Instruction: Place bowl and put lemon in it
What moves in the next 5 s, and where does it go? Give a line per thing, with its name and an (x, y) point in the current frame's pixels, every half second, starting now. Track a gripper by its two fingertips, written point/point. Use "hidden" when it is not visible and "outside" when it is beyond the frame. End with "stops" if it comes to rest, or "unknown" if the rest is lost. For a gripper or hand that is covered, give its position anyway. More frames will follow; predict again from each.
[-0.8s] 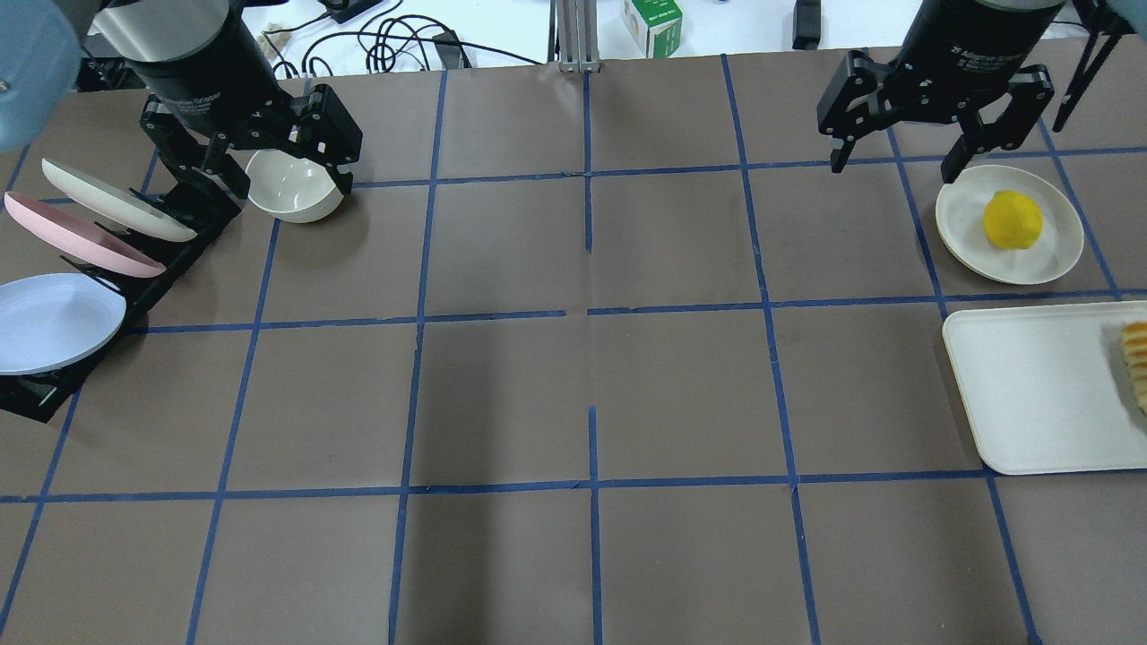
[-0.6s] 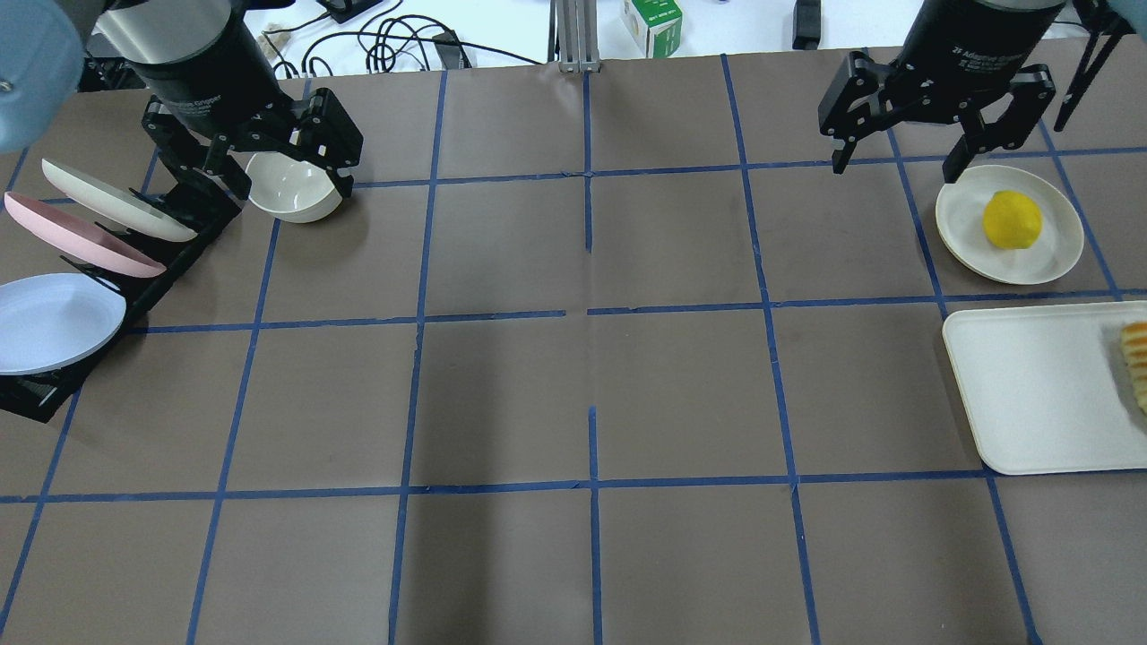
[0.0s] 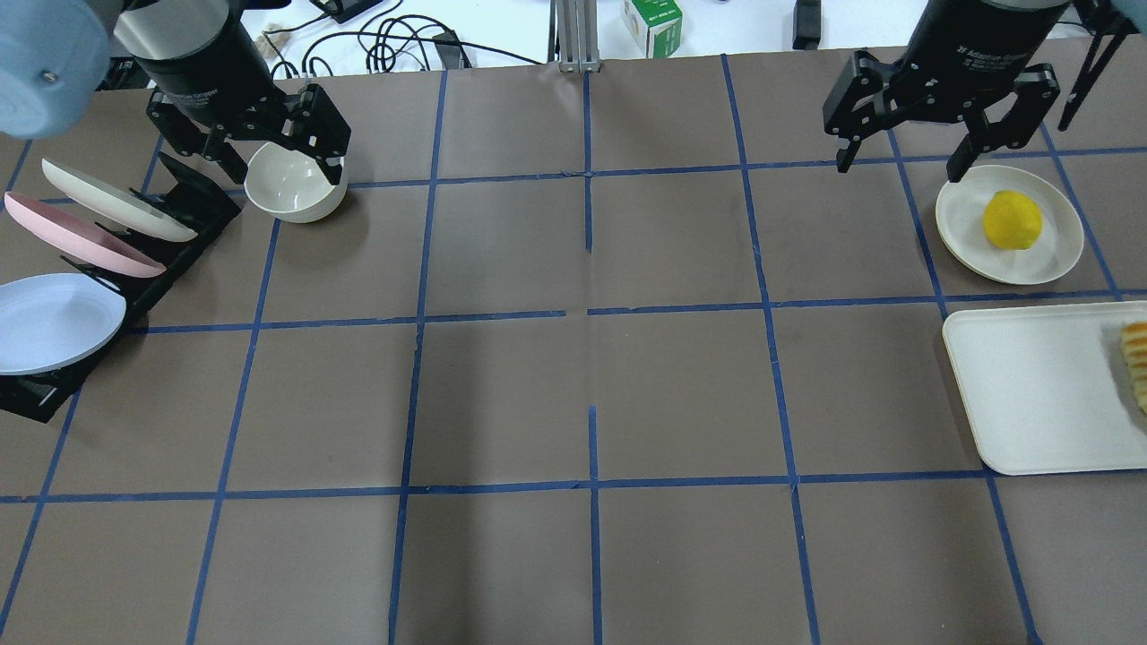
white bowl: (296, 177) (296, 177) (296, 177) (296, 177) (296, 177) (301, 175) (304, 178) (308, 183) (330, 185) (402, 191) (502, 228)
yellow lemon: (1011, 220) (1011, 220) (1011, 220) (1011, 220) (1011, 220) (1011, 220) (1009, 220) (1006, 206) (955, 179) (866, 160) (805, 165)
robot's left gripper: (247, 179)/(333, 179) (201, 179)/(273, 173) (225, 192)/(284, 189) (235, 189)/(290, 187) (248, 194)/(294, 193) (261, 195)/(289, 194) (269, 193)/(279, 193) (265, 191)/(265, 191) (274, 192)/(274, 192) (358, 206)/(358, 206) (473, 246)/(473, 246)
robot's right gripper: (844, 167)/(945, 176) (872, 161)/(971, 172) (969, 175)/(1056, 182) (998, 189)/(1075, 190) (988, 202)/(1055, 202) (970, 217)/(1033, 220) (977, 223)/(1024, 225) (992, 207)/(1036, 209) (932, 173)/(979, 181) (836, 158)/(885, 168) (774, 163)/(823, 176)

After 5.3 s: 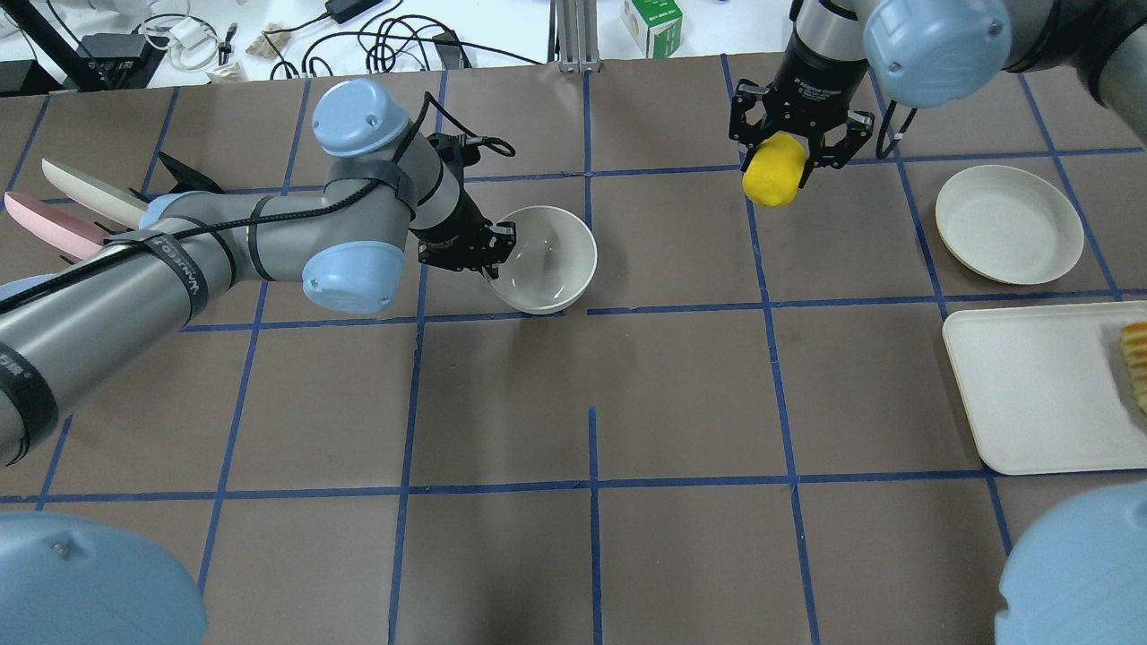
white bowl: (543, 260) (554, 268) (566, 277) stops
yellow lemon: (774, 170) (726, 181) (678, 192) (629, 214) (578, 249) (572, 267) (573, 282) (575, 296) stops
robot's left gripper: (494, 272)/(494, 272) (520, 288)/(520, 288) (512, 284)/(537, 278) (413, 217)/(483, 206) (313, 190)/(397, 187) (298, 193)/(384, 190) stops
robot's right gripper: (747, 168)/(796, 183) (692, 166)/(739, 181) (655, 182)/(700, 196) (612, 203)/(656, 215) (558, 244)/(600, 250) (555, 282)/(596, 287) (557, 294)/(598, 298) (550, 284)/(609, 290) (582, 220)/(652, 228) (733, 174)/(817, 181) (830, 181)/(925, 189)

